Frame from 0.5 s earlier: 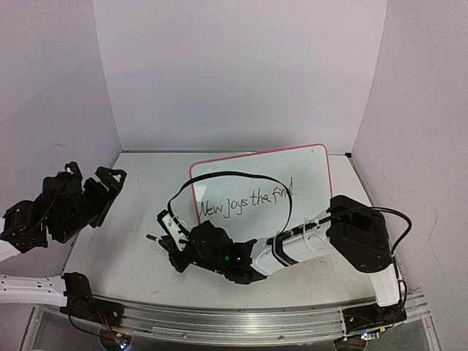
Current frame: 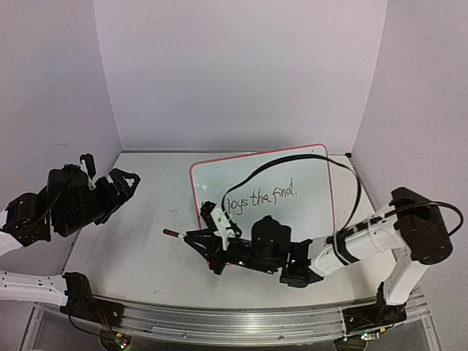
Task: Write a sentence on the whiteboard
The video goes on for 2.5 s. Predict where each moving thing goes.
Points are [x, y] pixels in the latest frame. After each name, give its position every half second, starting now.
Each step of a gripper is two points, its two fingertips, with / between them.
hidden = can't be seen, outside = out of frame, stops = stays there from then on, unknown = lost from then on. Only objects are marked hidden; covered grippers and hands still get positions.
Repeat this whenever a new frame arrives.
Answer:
white marker with red-brown cap: [187, 238] [216, 215] [188, 240] [171, 261] [177, 266] [177, 266]
robot's left gripper: [119, 199]/[139, 179] [163, 211]/[187, 202] [130, 195]/[155, 180] [113, 176]/[134, 155] [123, 174]/[148, 157] [134, 161]/[164, 146]
robot's right gripper: [186, 237]/[187, 236] [219, 214]/[220, 212] [195, 227]/[196, 226] [169, 263]/[170, 261] [176, 257]/[190, 243] [301, 133]/[332, 136]

